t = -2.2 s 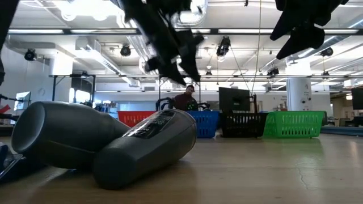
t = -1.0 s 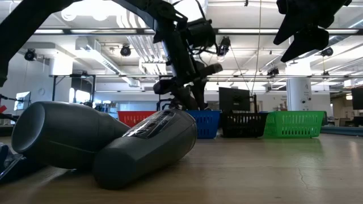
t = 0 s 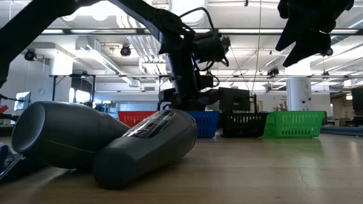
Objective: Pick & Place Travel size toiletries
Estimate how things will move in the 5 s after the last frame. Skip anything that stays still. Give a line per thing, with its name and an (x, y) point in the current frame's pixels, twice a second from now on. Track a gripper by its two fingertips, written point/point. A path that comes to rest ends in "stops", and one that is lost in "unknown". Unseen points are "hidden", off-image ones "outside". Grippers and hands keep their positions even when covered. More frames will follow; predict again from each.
blue razor in clear wrapper: (16, 159) (16, 159) (16, 159) (16, 159) (16, 159) (16, 159) (16, 159) (27, 162) (29, 124) (86, 66) (170, 13)
blue razor in clear wrapper: (16, 167) (16, 167) (16, 167) (16, 167) (16, 167) (16, 167) (16, 167) (24, 173) (20, 168) (17, 164) (17, 164)
robot's left gripper: (193, 126)/(199, 127) (191, 113)/(194, 113) (187, 112)/(199, 111) (149, 55)/(135, 45) (15, 97)/outside (16, 141)/outside outside (34, 159)/(10, 163) (27, 136)/(15, 136) (107, 75)/(103, 73) outside
robot's right gripper: (278, 52)/(285, 66) (279, 54)/(286, 68) (279, 55)/(285, 68) (281, 56)/(285, 68) (283, 57)/(286, 69) (282, 58)/(286, 70) (282, 58)/(286, 70) (281, 57)/(287, 70) (282, 58)/(287, 70) (285, 56)/(290, 72) outside/(247, 28)

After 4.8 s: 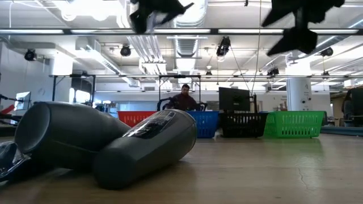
blue razor in clear wrapper: (170, 13) hidden hidden hidden hidden (231, 17) (262, 58) (281, 87) (281, 99) hidden hidden
robot's left gripper: (182, 13)/(183, 9) outside outside outside outside outside (217, 26)/(223, 2) (194, 24)/(199, 1) (177, 34)/(181, 14) (168, 46)/(170, 29) (131, 68)/(138, 53)
robot's right gripper: (264, 30)/(268, 55) outside/(232, 4) outside/(223, 6) outside/(224, 7) outside/(224, 7) outside/(225, 3) (244, 44)/(244, 45) (277, 87)/(278, 87) (278, 96)/(279, 96) (287, 121)/(289, 121) (273, 110)/(286, 113)

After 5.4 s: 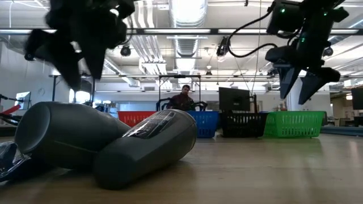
gray Dove bottle with black label: (146, 148) (151, 149) (154, 150) stops
blue razor in clear wrapper: (17, 164) (22, 168) (26, 166) (55, 141) (145, 77) (214, 54) hidden hidden hidden hidden hidden
robot's left gripper: (81, 87)/(101, 75) (43, 156)/(84, 144) (46, 176)/(59, 177) (96, 140)/(97, 140) (163, 73)/(164, 72) (222, 57)/(222, 56) (253, 64)/(254, 63) (245, 25)/(245, 25) (227, 59)/(228, 59) (188, 67)/(193, 62) (171, 67)/(176, 63)
robot's right gripper: (283, 99)/(299, 104) (286, 94)/(302, 100) (288, 95)/(301, 99) (286, 91)/(297, 96) (281, 61)/(290, 71) (268, 14)/(276, 29) (277, 28)/(287, 41) (256, 15)/(266, 35) (272, 46)/(287, 59) (276, 88)/(287, 86) (285, 110)/(291, 106)

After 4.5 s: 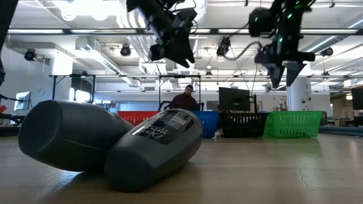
blue razor in clear wrapper: hidden hidden hidden hidden hidden (271, 95) (271, 95) (280, 119) hidden hidden hidden
robot's left gripper: (188, 67)/(193, 62) (171, 67)/(176, 63) (167, 66)/(171, 62) (167, 66)/(171, 61) (166, 66)/(170, 61) (166, 65)/(170, 61) (169, 63)/(172, 59) (169, 64)/(172, 59) (151, 72)/(154, 67) (118, 82)/(134, 65) (110, 117)/(141, 85)
robot's right gripper: (276, 88)/(287, 86) (285, 110)/(291, 106) (289, 126)/(292, 122) (295, 133)/(296, 130) (295, 131)/(295, 130) (267, 100)/(268, 101) (267, 97)/(268, 97) (276, 115)/(280, 115) (273, 103)/(287, 104) (282, 84)/(300, 89) (292, 83)/(307, 88)

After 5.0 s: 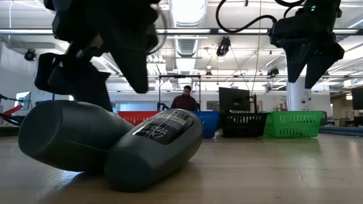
gray body wash bottle: (78, 137) (84, 136) (101, 124) (167, 65) (201, 38) (209, 37) (215, 46) (234, 76) (244, 97) (236, 115) (237, 115)
robot's left gripper: (110, 117)/(141, 85) (85, 164)/(105, 160) (107, 141)/(110, 140) (172, 64)/(180, 53) (201, 50)/(209, 41) (210, 42)/(217, 33) (201, 50)/(210, 43) (182, 54)/(191, 47) (144, 76)/(152, 62) (131, 96)/(143, 58) (143, 126)/(173, 92)
robot's right gripper: (292, 83)/(307, 88) (297, 84)/(311, 89) (290, 74)/(303, 85) (241, 27)/(254, 61) (213, 12)/(225, 47) (206, 25)/(217, 53) (214, 39)/(219, 51) (227, 62)/(232, 69) (242, 91)/(249, 91) (233, 93)/(247, 93) (253, 73)/(272, 75)

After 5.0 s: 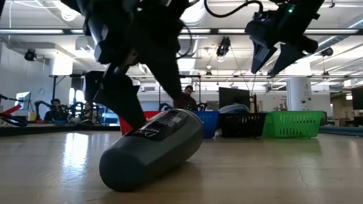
gray Dove bottle with black label: (152, 149) (145, 148) (143, 147) (169, 114) (195, 82) (217, 55) (224, 50) (230, 45) (234, 44) (238, 48) (250, 92)
robot's left gripper: (143, 126)/(173, 92) (134, 165)/(190, 159) (96, 166)/(140, 169) (138, 160)/(154, 165) (190, 62)/(203, 50) (201, 70)/(210, 64) (201, 70)/(209, 65) (211, 58)/(220, 52) (216, 51)/(225, 45) (211, 56)/(225, 47) (176, 78)/(195, 70)
robot's right gripper: (253, 73)/(272, 75) (259, 75)/(276, 75) (260, 74)/(276, 74) (271, 77)/(284, 80) (245, 12)/(253, 51) (227, 9)/(236, 50) (236, 42)/(249, 72) (233, 32)/(245, 66) (230, 27)/(237, 55) (228, 40)/(233, 57) (247, 87)/(255, 94)

